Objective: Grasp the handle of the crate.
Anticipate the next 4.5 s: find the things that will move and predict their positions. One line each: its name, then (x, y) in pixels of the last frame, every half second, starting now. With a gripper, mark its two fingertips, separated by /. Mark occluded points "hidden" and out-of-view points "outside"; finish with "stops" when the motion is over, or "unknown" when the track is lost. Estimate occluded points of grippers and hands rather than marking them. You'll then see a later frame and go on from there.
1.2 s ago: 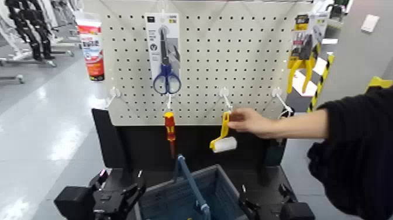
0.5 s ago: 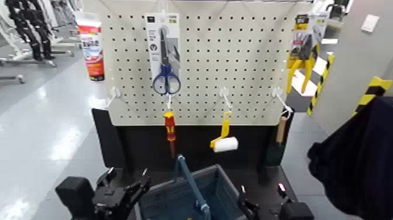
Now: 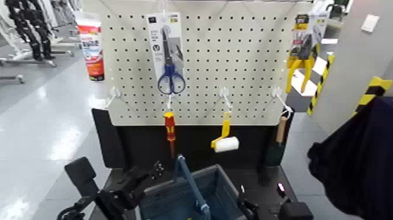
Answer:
left gripper: (135, 175)/(160, 163) (157, 185)/(173, 165) (169, 190)/(182, 166) (179, 192)/(189, 166) (191, 197)/(200, 172) (198, 201)/(202, 177) (198, 203)/(205, 180) (198, 206)/(206, 181) (201, 203)/(209, 179) (202, 208)/(210, 177)

